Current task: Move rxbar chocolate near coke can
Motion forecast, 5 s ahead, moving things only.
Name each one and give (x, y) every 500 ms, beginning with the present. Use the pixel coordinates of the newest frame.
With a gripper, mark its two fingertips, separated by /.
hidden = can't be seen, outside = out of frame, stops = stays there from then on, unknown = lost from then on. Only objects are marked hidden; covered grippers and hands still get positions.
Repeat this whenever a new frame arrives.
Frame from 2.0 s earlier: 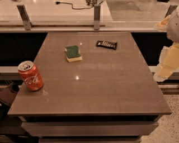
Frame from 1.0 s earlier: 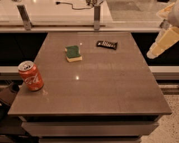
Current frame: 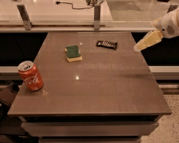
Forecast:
robot gripper with yellow fingers: (136, 49)/(152, 23) (132, 47)/(147, 25) (128, 46)/(142, 26) (122, 45)/(136, 27) (118, 46)/(133, 29) (116, 48)/(129, 32) (113, 50)/(124, 35) (109, 51)/(119, 36) (106, 52)/(114, 38) (104, 51)/(113, 38) (104, 50)/(112, 38)

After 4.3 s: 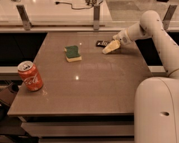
robot gripper with yellow fingers: (104, 52)/(113, 38) (104, 50)/(112, 38) (105, 47)/(110, 39) (107, 45)/(109, 39) stops

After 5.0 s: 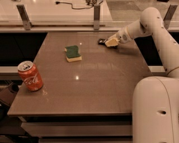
black rxbar chocolate bar: (108, 44) (108, 42) (109, 40) (109, 38) (110, 35) (112, 33) (111, 33) (109, 38) (103, 46) (98, 52) (94, 54)
robot gripper with yellow fingers: (107, 45)/(109, 39) (107, 43)/(109, 38) (107, 42)/(110, 36) (108, 40)/(110, 34) (109, 37)/(111, 31) (110, 34)/(112, 28) (110, 34)/(112, 28) (107, 39)/(109, 32) (102, 48)/(104, 40) (97, 54)/(98, 45) (93, 57)/(94, 48)

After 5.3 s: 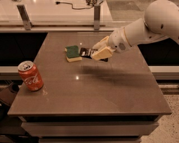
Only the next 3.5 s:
black rxbar chocolate bar: (94, 55) (89, 58) (81, 63) (71, 68) (62, 73) (61, 73) (60, 73) (62, 78)
robot gripper with yellow fingers: (92, 57)/(93, 48) (87, 60)/(88, 51) (79, 65)/(80, 55) (69, 71)/(70, 61) (60, 77)/(60, 65) (59, 77)/(60, 65) (59, 77)/(59, 66) (58, 79)/(59, 66)

